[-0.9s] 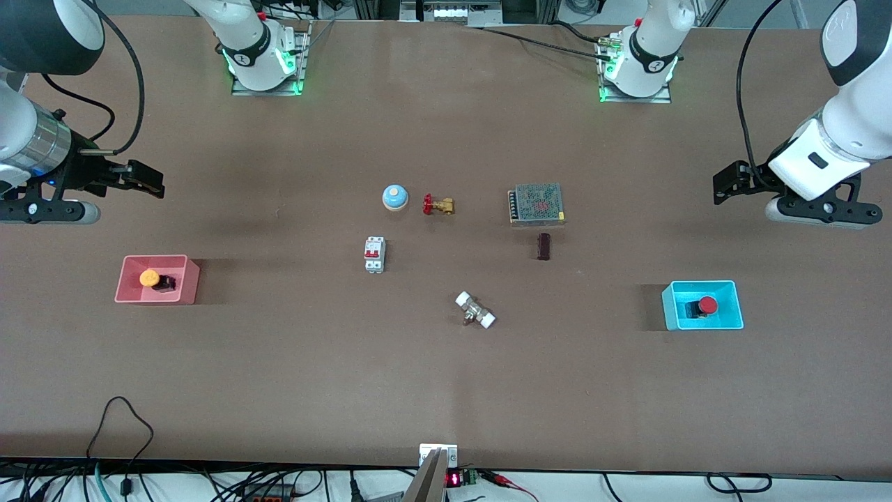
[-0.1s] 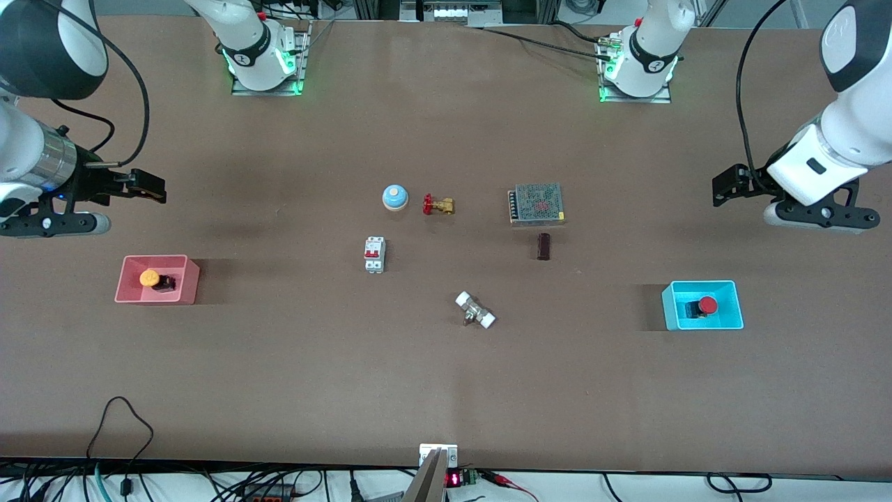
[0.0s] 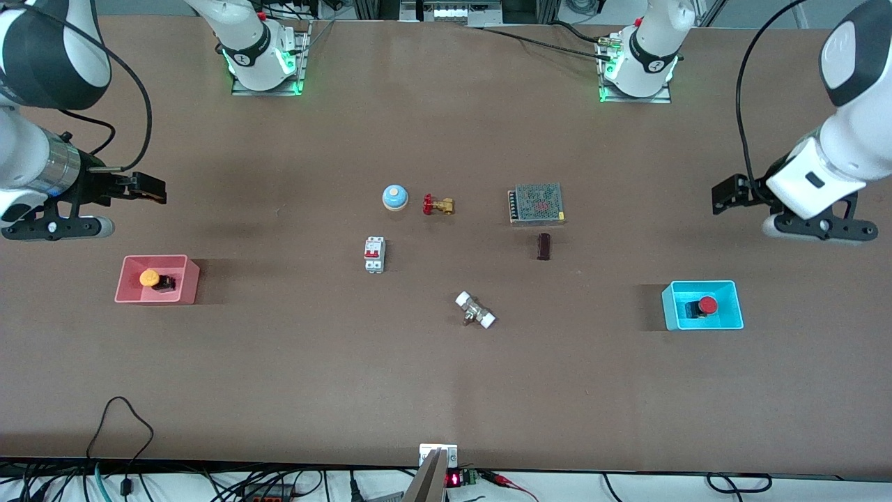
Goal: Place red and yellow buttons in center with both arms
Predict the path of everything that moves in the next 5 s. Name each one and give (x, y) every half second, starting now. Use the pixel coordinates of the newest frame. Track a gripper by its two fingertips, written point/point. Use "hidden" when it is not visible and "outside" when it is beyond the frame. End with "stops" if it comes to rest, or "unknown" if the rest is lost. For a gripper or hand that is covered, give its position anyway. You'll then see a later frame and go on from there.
yellow push button: (156, 280) (156, 280) (156, 280) (156, 280) (156, 280) (156, 280) (156, 280) (154, 280) (174, 273) (202, 262) (228, 257)
robot's left gripper: (716, 209)/(769, 215) (703, 272)/(751, 274) (697, 305)/(739, 305) (688, 311)/(725, 311) (692, 312)/(708, 312) (709, 310)/(725, 311) (647, 293)/(664, 293) (565, 301)/(579, 301) (557, 306)/(571, 306) (552, 306)/(576, 305) (565, 308)/(605, 306)
robot's right gripper: (111, 201)/(162, 199) (107, 238)/(155, 237) (112, 264)/(156, 262) (114, 274)/(156, 271) (119, 274)/(160, 272) (125, 280)/(165, 277) (132, 279)/(170, 276) (142, 280)/(168, 277) (145, 283)/(160, 281) (146, 259)/(163, 256) (244, 256)/(260, 255)

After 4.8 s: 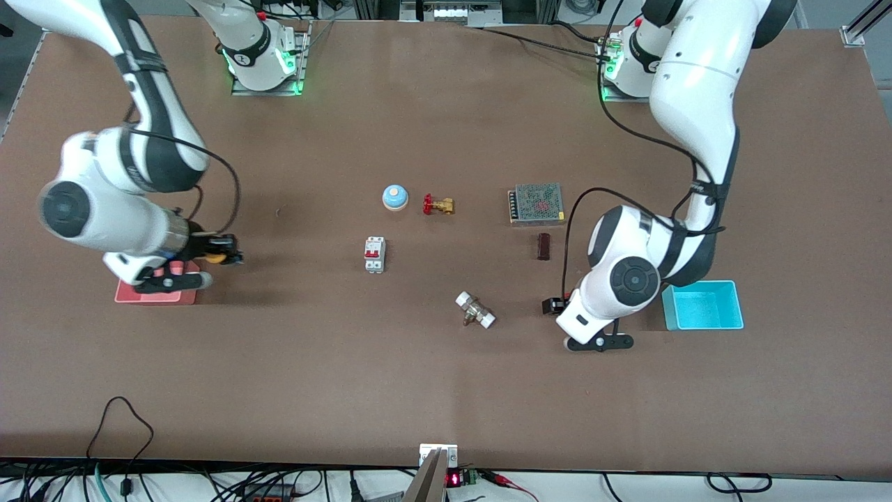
yellow push button: (220, 255) (243, 260) (265, 264) (283, 268) stops
robot's left gripper: (552, 310)/(590, 308) (615, 303)/(664, 306) (691, 234)/(745, 248) (704, 220)/(758, 232) (705, 203)/(759, 211) (708, 202)/(763, 207) (742, 203)/(797, 206) (763, 203)/(818, 205) (759, 201)/(814, 203) stops
robot's right gripper: (215, 253)/(232, 252) (265, 262)/(280, 262) (278, 269)/(293, 269) (272, 269)/(298, 269) (236, 280)/(275, 282) (119, 253)/(166, 258) (66, 202)/(121, 207) (95, 205)/(147, 207) (101, 201)/(152, 202) stops

